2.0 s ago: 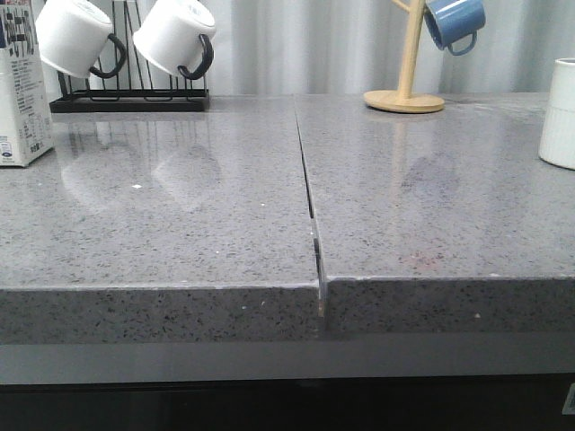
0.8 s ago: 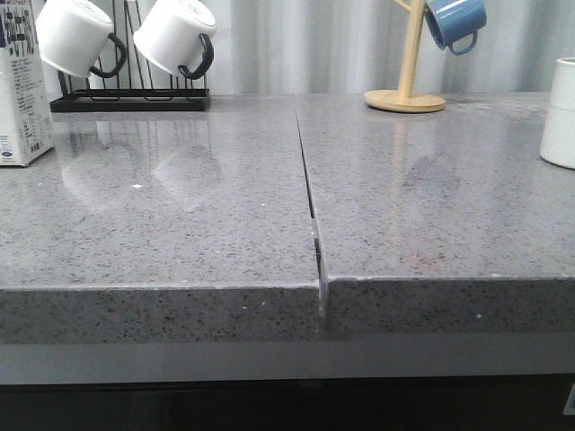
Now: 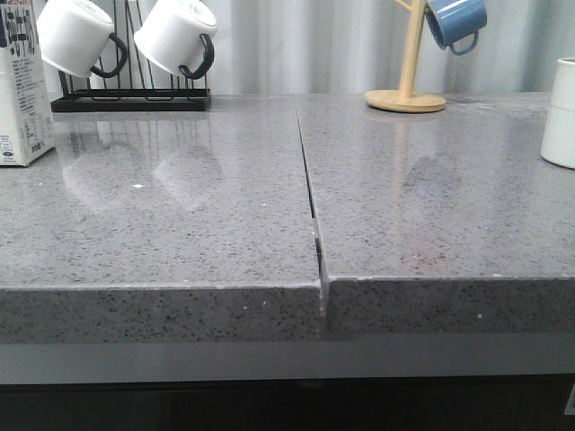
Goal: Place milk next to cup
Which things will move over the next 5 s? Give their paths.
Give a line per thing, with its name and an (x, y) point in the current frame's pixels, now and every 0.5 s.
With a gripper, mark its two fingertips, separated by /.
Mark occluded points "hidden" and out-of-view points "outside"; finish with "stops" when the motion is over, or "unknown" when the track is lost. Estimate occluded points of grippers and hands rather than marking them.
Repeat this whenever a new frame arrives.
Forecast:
white HOME mug: (571, 114) (571, 114) (571, 114) (569, 108) (566, 102) (425, 74) (333, 95) (312, 119) stops
robot's right gripper: outside outside outside outside outside (485, 68)/(490, 67) (359, 109)/(363, 109) (348, 118)/(373, 117) (408, 90)/(416, 90) outside outside

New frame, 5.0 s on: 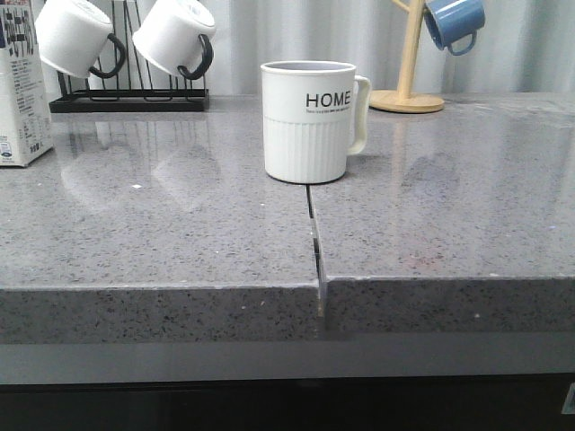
blue and white milk carton: (14, 79) (14, 79) (14, 79) (14, 79) (14, 79) (14, 79) (14, 79) (17, 76) (54, 61) (107, 49) (174, 64)
robot's left gripper: outside outside outside outside outside outside outside/(33, 53) outside/(48, 68) (19, 42)/(74, 32) (117, 21)/(173, 5) (199, 44)/(253, 26)

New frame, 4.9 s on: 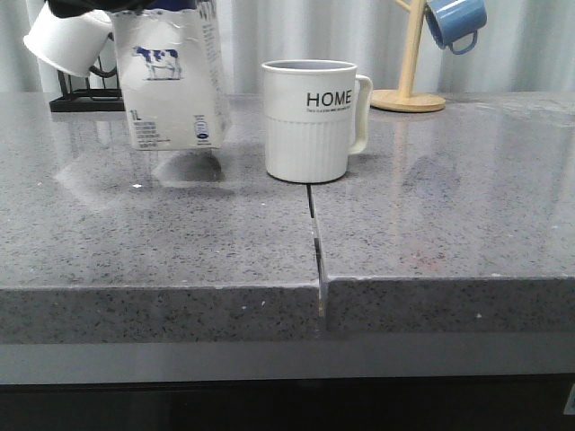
blue and white milk carton: (169, 60) (192, 77) (205, 86) stops
robot's left gripper: (187, 39)/(242, 21) (215, 65)/(268, 48) (211, 86)/(288, 62) (206, 94)/(294, 74) (134, 17)/(174, 9) outside outside outside outside outside outside

